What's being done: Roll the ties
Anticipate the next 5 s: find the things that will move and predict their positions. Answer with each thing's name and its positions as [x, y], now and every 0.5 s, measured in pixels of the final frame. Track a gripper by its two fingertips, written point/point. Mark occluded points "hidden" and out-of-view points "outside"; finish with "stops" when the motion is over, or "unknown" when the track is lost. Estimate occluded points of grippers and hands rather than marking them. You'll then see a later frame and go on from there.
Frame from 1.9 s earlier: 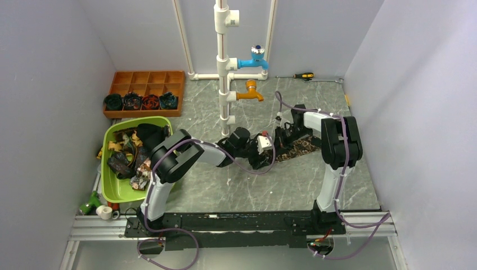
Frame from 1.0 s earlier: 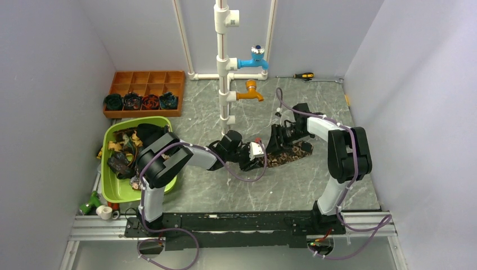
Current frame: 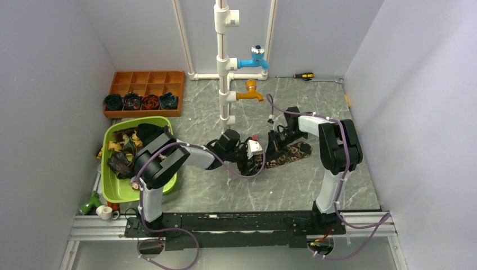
robot's left gripper: [256, 157]/[259, 173] [261, 154]/[264, 167] [263, 158]/[265, 165] [259, 159]/[261, 166] [259, 159]/[261, 166] [259, 156]/[262, 168] [269, 154]/[270, 167] [271, 156]/[272, 164] [264, 158]/[265, 166] [264, 156]/[266, 168] [269, 154]/[270, 168]
robot's right gripper: [265, 160]/[265, 160] [267, 160]/[267, 161] [266, 159]/[271, 160] [262, 157]/[271, 159] [259, 159]/[262, 160] [264, 159]/[265, 159] [272, 160]/[272, 160] [272, 159]/[274, 159] [265, 156]/[272, 158] [267, 159]/[267, 159] [275, 162]/[275, 162]

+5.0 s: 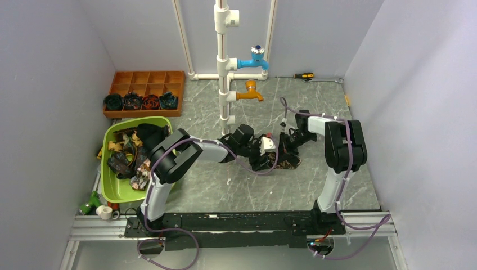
brown patterned tie: [280, 160] [281, 159] [280, 159] [280, 159] [280, 158] [282, 157] [274, 158] [265, 159] stops
robot's left gripper: [269, 154]/[270, 168] [274, 157]/[273, 166] [270, 157]/[271, 165] [270, 157]/[271, 166] [273, 155]/[275, 168] [277, 153]/[280, 166] [265, 155]/[268, 170] [257, 155]/[262, 169] [260, 157]/[263, 163] stops
robot's right gripper: [275, 162]/[275, 162] [274, 162]/[274, 162] [273, 154]/[280, 155] [270, 156]/[271, 157] [276, 156]/[276, 156] [281, 157]/[282, 157] [274, 157]/[274, 157] [264, 158]/[264, 158] [264, 158]/[264, 158] [269, 154]/[272, 155] [272, 159]/[272, 159]

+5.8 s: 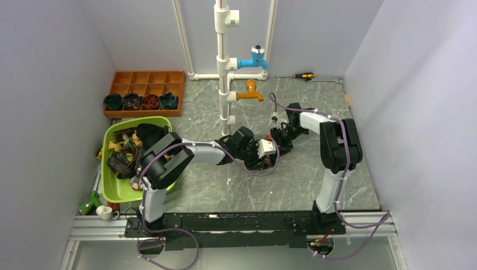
brown patterned tie: [267, 160] [267, 160] [267, 160] [267, 159] [264, 160] [262, 159] [261, 160] [262, 161] [262, 157] [256, 147] [245, 149]
robot's left gripper: [261, 160]/[263, 167] [261, 160]/[263, 167] [261, 160]/[263, 167] [261, 160]/[263, 167] [255, 156]/[259, 171] [250, 149]/[255, 168] [255, 153]/[260, 172] [262, 159]/[264, 168] [248, 147]/[254, 166] [227, 134]/[234, 155] [228, 135]/[231, 158]
robot's right gripper: [269, 156]/[273, 157] [267, 150]/[279, 156] [264, 158]/[271, 163] [266, 159]/[266, 160] [266, 159]/[266, 159] [267, 159]/[268, 159] [267, 160]/[267, 160] [266, 161]/[266, 161] [266, 158]/[267, 158] [263, 149]/[263, 148] [252, 152]/[252, 151]

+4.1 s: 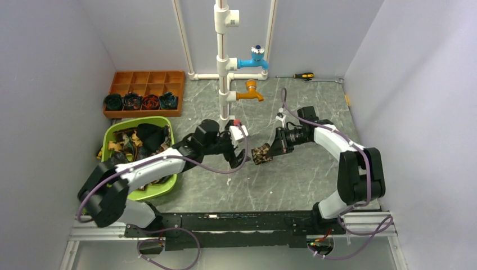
brown patterned tie: [262, 154] [253, 145] [242, 151] [239, 152] stops
robot's left gripper: [243, 139]/[250, 159] [226, 134]/[232, 155] [230, 135]/[233, 157] [238, 144]/[238, 168] [236, 142]/[238, 166] [240, 149]/[240, 167] [241, 150]/[241, 169] [241, 153]/[241, 166] stops
robot's right gripper: [267, 155]/[267, 155] [261, 148]/[261, 147] [250, 153]/[250, 152] [247, 154]/[248, 154] [246, 156]/[246, 155] [246, 155]/[246, 155] [246, 155]/[246, 154] [246, 155]/[246, 155] [246, 160]/[247, 148] [244, 162]/[246, 142] [244, 156]/[244, 155]

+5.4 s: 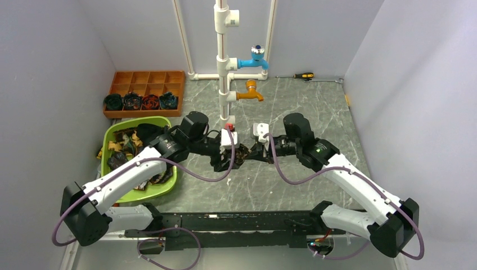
brown patterned tie: [238, 154] [239, 154] [239, 154] [228, 153] [204, 137] [183, 110] [162, 83] [163, 82] [166, 85] [169, 88] [171, 94]
robot's left gripper: [238, 150]/[239, 167] [239, 146]/[240, 166] [239, 152]/[239, 164] [233, 151]/[233, 163] [180, 132]/[186, 140] [147, 88]/[156, 91] [158, 80]/[166, 83] [165, 86]/[172, 91] [167, 89]/[173, 95] [168, 88]/[172, 96] [171, 92]/[172, 100]
robot's right gripper: [245, 156]/[245, 155] [246, 156]/[246, 155] [246, 156]/[246, 155] [246, 162]/[247, 146] [250, 157]/[258, 136] [251, 156]/[260, 136] [252, 156]/[262, 138] [251, 156]/[261, 138] [252, 154]/[262, 136] stops

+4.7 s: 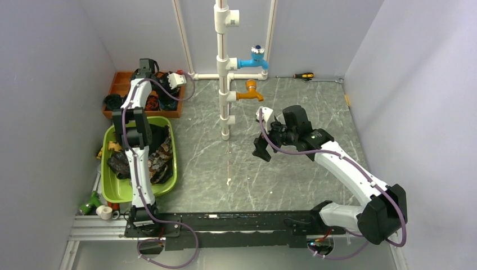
brown patterned tie: [170, 89] [172, 98] [173, 99] [174, 99] [174, 99] [174, 101] stops
robot's left gripper: [169, 88]/[171, 96] [172, 97]/[173, 105] [173, 101]/[173, 109] [172, 97]/[173, 109] [171, 93]/[174, 109] [172, 95]/[176, 110] [172, 94]/[177, 109] [176, 88]/[179, 93] [182, 97]/[183, 99] [178, 92]/[183, 102] [161, 66]/[175, 80]
robot's right gripper: [253, 153]/[263, 135] [253, 152]/[263, 134] [254, 152]/[263, 134] [253, 152]/[263, 134] [253, 151]/[263, 134] [253, 152]/[262, 134] [253, 152]/[262, 134] [253, 152]/[262, 134] [253, 152]/[262, 134] [253, 152]/[262, 134] [261, 140]/[274, 124]

